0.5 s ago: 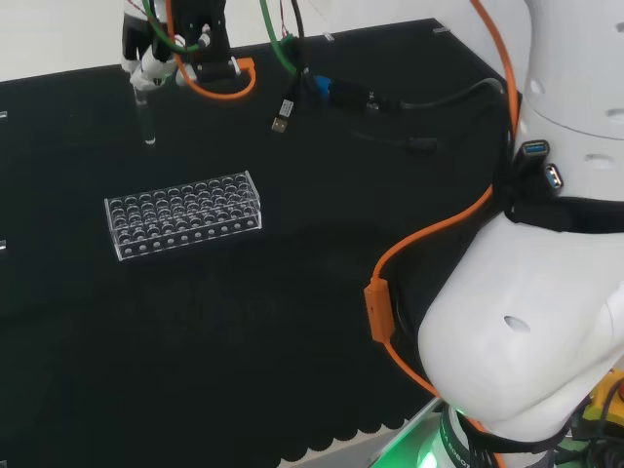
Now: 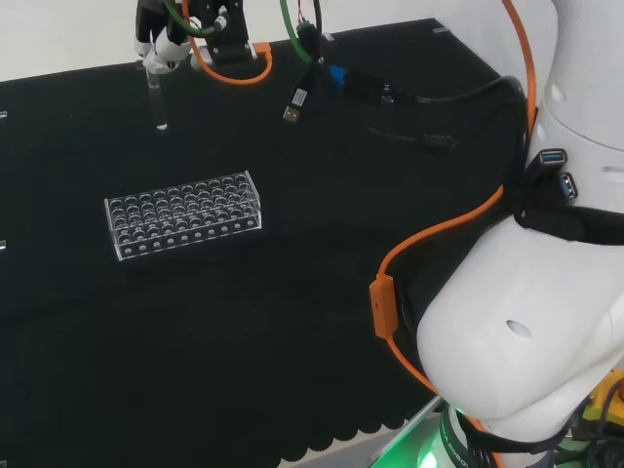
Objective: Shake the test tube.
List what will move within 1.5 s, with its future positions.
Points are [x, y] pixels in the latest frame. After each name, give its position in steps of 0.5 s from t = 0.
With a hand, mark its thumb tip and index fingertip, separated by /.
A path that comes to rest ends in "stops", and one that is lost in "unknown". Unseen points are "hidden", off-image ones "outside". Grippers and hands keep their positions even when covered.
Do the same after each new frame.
clear test tube: [155, 88] [125, 97] [108, 101] [184, 83]
black and white robot hand: [150, 66]/[143, 51] [121, 75]/[115, 58] [105, 78]/[97, 60] [179, 61]/[174, 45]

